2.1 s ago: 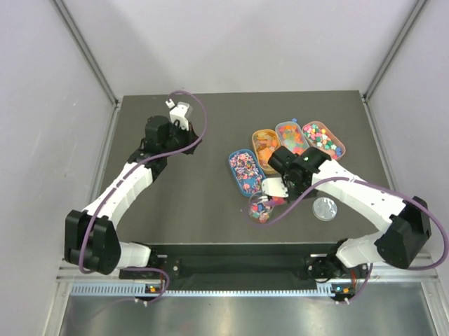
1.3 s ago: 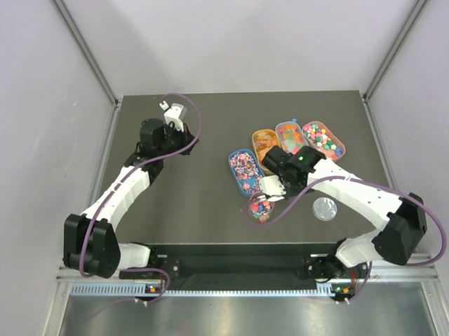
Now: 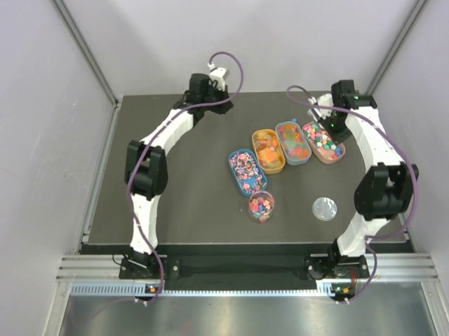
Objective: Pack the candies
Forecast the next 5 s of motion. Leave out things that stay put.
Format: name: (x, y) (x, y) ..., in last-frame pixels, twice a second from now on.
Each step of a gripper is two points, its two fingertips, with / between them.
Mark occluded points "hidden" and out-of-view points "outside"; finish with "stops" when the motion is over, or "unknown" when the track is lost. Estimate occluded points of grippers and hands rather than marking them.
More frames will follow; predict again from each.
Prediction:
metal scoop: (320, 119) (293, 138) (272, 149) (271, 150) (275, 160) (279, 169) (277, 168) (274, 163) (271, 157) (271, 154) (269, 151)
robot's left gripper: (233, 106)/(233, 106) (246, 118)/(246, 118) (252, 119)/(252, 119) (258, 118)/(258, 118) (258, 122)/(259, 122) (266, 127)/(266, 127) (267, 129)/(267, 130) (266, 134)/(266, 134) (264, 134)/(264, 134) (262, 133)/(262, 133) (254, 137)/(254, 137)
robot's right gripper: (337, 144)/(338, 143) (300, 156)/(301, 155) (295, 171)/(296, 170) (271, 171)/(272, 171) (281, 196)/(283, 195) (288, 192)/(290, 191) (287, 192)/(289, 192) (283, 185)/(284, 184) (285, 179)/(286, 179) (283, 174)/(284, 173) (282, 175)/(283, 175)

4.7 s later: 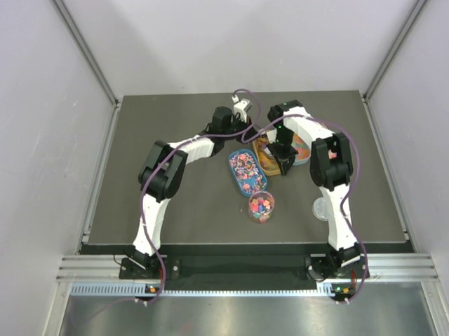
metal scoop: (271, 154) (267, 148) (265, 143) (269, 144) (279, 148) (280, 185) (277, 195) (271, 197) (270, 194) (326, 189) (364, 185)
orange candy tray: (269, 153) (265, 147) (262, 139) stops
robot's left gripper: (260, 136)/(261, 136) (248, 134)/(249, 135) (242, 140)/(243, 140) (234, 143)/(235, 143) (219, 141)/(219, 141) (209, 137)/(209, 137) (204, 144)/(204, 144) (200, 148)/(200, 148) (201, 145)/(201, 145) (201, 137)/(201, 137) (193, 146)/(193, 146)
robot's right gripper: (283, 175)/(284, 175) (280, 171)/(281, 170) (276, 170)/(277, 169) (280, 168)/(281, 167) (313, 162)/(313, 160) (322, 182)/(322, 181) (322, 184)/(321, 182) (316, 177)/(315, 176) (312, 178)/(312, 176) (361, 198)/(362, 197) (368, 215)/(370, 215)

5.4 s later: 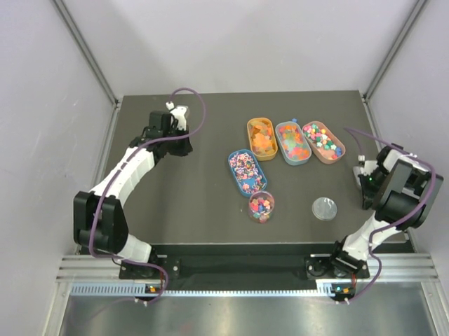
metal scoop: (360, 183) (347, 187) (356, 188) (356, 188) (356, 188) (356, 188) (364, 189) (363, 188) (361, 188) (361, 188) (356, 188)
round silver lid: (324, 209) (324, 209) (324, 209) (324, 209) (324, 209) (324, 209) (324, 209) (304, 204) (282, 198) (265, 196) (262, 199)
robot's left gripper: (190, 149)/(191, 149) (190, 144)/(193, 144) (192, 141)/(196, 142) (199, 158)/(203, 160) (198, 160)/(202, 162) (196, 157)/(200, 159) (196, 155)/(199, 156) (197, 159)/(200, 160) (184, 150)/(188, 152) (175, 146)/(179, 147) (175, 148)/(179, 149)
robot's right gripper: (364, 208)/(366, 208) (354, 198)/(366, 196) (335, 176)/(344, 167) (317, 209)/(328, 189) (322, 218)/(331, 197) (321, 217)/(329, 196) (321, 218)/(328, 200) (310, 184)/(316, 161) (280, 199)/(275, 177) (267, 207)/(258, 186) (267, 207)/(257, 187)

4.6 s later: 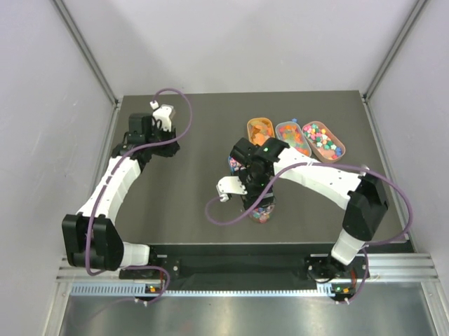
round silver lid: (261, 197) (263, 200) (264, 202) (262, 202) (262, 202) (262, 202) (262, 201) (262, 201) (262, 201) (263, 200) (273, 200)
clear candy jar: (261, 207) (261, 207) (261, 207) (261, 207) (261, 207) (261, 207) (261, 207) (261, 207) (261, 207) (263, 206) (271, 200)
robot's left gripper: (175, 146)/(179, 147) (175, 149)/(179, 150) (176, 148)/(180, 149) (177, 149)/(181, 149) (179, 149)/(182, 150) (179, 151)/(183, 152) (181, 153)/(193, 159) (210, 196)/(222, 211) (229, 206)/(239, 224) (247, 204)/(258, 222) (263, 201)/(275, 219)
robot's right gripper: (264, 206)/(255, 185) (268, 208)/(258, 188) (269, 211)/(259, 191) (267, 211)/(257, 191) (266, 211)/(257, 191) (266, 212)/(257, 189) (268, 206)/(262, 181) (290, 199)/(299, 179) (293, 199)/(304, 181) (292, 194)/(304, 177) (293, 201)/(303, 183)

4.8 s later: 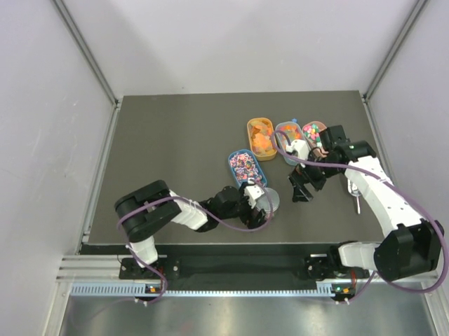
round silver lid: (267, 200) (286, 200) (315, 236) (316, 237) (316, 237) (316, 237) (319, 222) (324, 199) (326, 187) hidden (324, 173)
clear candy jar: (266, 204) (282, 191) (288, 185) stops
robot's left gripper: (256, 203)/(267, 221) (274, 208)/(275, 209) (280, 207)/(289, 219) (272, 200)/(286, 213) (246, 199)/(260, 208) (234, 190)/(250, 198) (231, 188)/(247, 196) stops
robot's right gripper: (293, 199)/(304, 182) (297, 200)/(302, 180) (307, 191)/(310, 171) (317, 203)/(314, 182) (321, 222)/(316, 208) (316, 226)/(312, 218) (315, 215)/(315, 215) (331, 187)/(331, 186) (333, 174)/(333, 174) (341, 164)/(341, 164) (335, 166)/(335, 166)

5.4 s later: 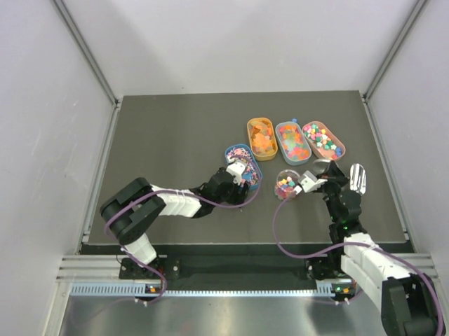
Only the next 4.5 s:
round silver lid: (323, 167) (318, 169) (316, 177) (315, 185) (313, 197) (309, 207) (308, 208) (308, 209) (308, 209) (305, 206)
robot's right gripper: (332, 161)/(332, 161) (325, 161)/(326, 161) (321, 172)/(321, 172) (321, 176)/(322, 176) (317, 204)/(318, 195) (320, 195)/(325, 185) (317, 201)/(317, 200) (303, 219)/(302, 216) (301, 221)/(301, 217) (301, 216)/(301, 215)

